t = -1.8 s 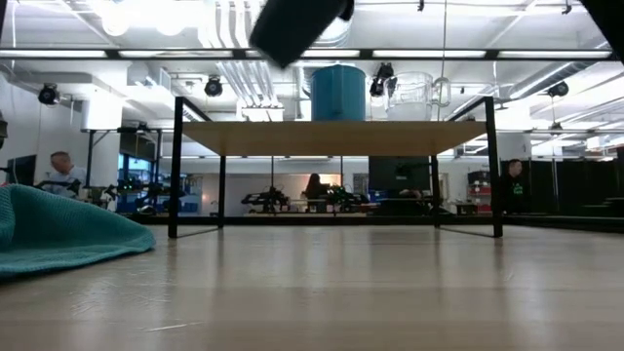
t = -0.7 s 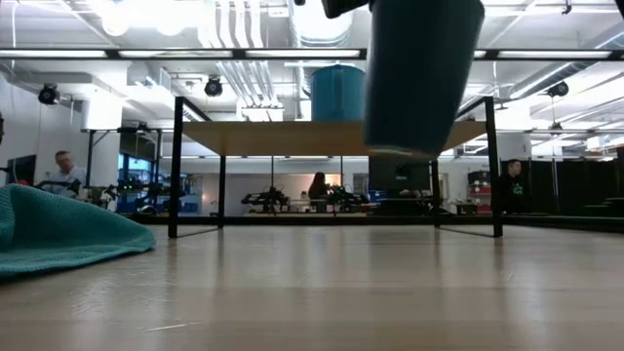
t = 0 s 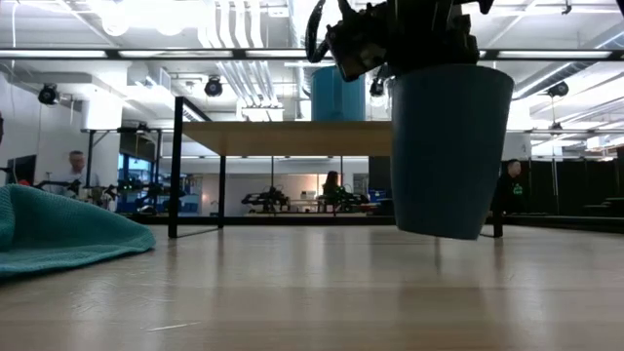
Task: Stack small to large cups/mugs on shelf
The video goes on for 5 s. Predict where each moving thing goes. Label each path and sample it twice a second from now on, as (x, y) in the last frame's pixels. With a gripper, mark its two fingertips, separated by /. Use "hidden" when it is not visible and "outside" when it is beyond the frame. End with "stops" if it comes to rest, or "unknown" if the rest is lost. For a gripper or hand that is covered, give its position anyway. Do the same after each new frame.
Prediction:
dark blue-gray cup: (449, 149) (445, 176) (437, 176) stops
robot's left gripper: outside outside outside outside outside (377, 12)/outside (364, 82)/(373, 67) (399, 98)/(410, 82) (408, 81)/(418, 63) (384, 90)/(394, 72) (370, 107)/(380, 92)
robot's right gripper: (438, 158)/(438, 158) (445, 177)/(442, 178) (401, 101)/(398, 113) outside outside outside outside outside stops

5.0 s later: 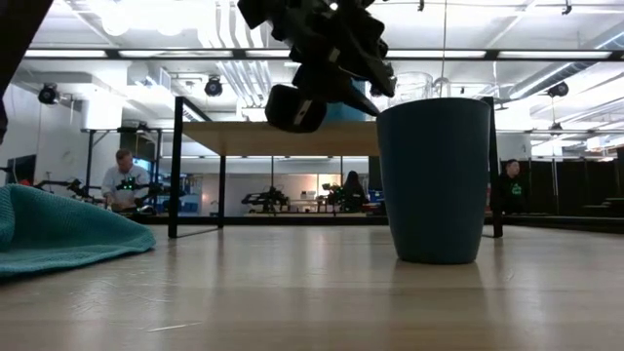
dark blue-gray cup: (434, 178) (434, 178) (434, 178) (439, 178) (443, 178) (454, 157) (430, 90) (318, 27) (254, 51) (244, 75) (248, 89)
robot's left gripper: (370, 107)/(380, 92) (359, 134)/(369, 120) (372, 122)/(383, 106) (372, 137)/(384, 122) (383, 129)/(394, 114) (382, 141)/(393, 126) (391, 109)/(392, 109) (276, 17)/(276, 17) (232, 43)/(232, 43) (215, 62)/(215, 62) (241, 75)/(241, 75)

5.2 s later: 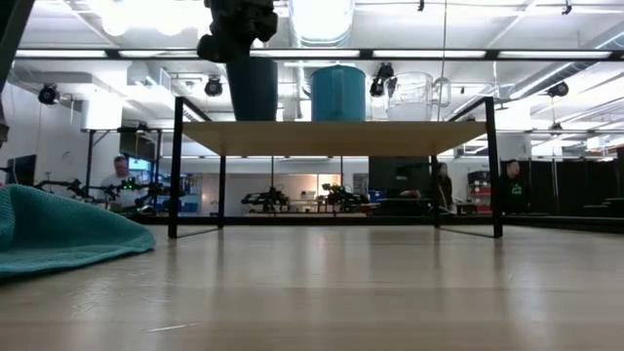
robot's left gripper: (243, 80)/(243, 80) (249, 86)/(251, 83) (260, 79)/(265, 73) (276, 16)/(281, 5) outside outside outside outside outside outside outside

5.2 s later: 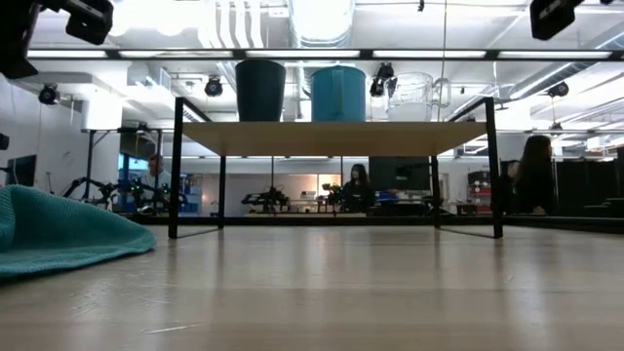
robot's right gripper: outside outside (541, 6)/(530, 16) (540, 12)/(529, 24) stops

